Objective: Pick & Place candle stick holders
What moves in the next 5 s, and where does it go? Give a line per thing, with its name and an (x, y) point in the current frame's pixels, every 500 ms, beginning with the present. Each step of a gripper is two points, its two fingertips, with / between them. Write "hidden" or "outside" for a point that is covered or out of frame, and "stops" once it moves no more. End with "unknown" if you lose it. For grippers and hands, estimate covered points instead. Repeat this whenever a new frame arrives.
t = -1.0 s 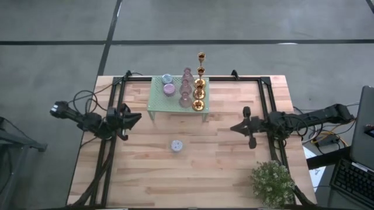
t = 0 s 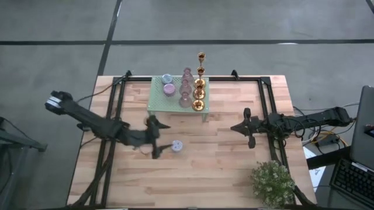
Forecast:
lavender candle tin: (176, 146) (177, 146) (177, 146) (177, 145) (176, 141) (173, 130) (168, 107) (169, 104) stops
robot's left gripper: (170, 127)/(173, 143) (176, 136)/(180, 151) (176, 139)/(180, 153) (177, 140)/(181, 152) (177, 141)/(181, 152) (173, 126)/(178, 137) (167, 102)/(175, 110) (168, 99)/(176, 107) (166, 96)/(176, 105) (163, 93)/(169, 100) (164, 117)/(164, 118)

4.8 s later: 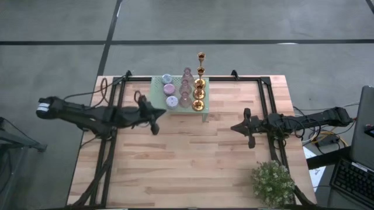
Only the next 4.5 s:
robot's left gripper: (165, 108)/(166, 108) (156, 125)/(156, 125) (149, 124)/(149, 124) stops
robot's right gripper: (230, 128)/(230, 128) (231, 128)/(231, 128) (231, 127)/(231, 127) (236, 122)/(236, 122) (239, 118)/(239, 118) (238, 119)/(238, 119) (239, 118)/(239, 118) (237, 119)/(237, 119) stops

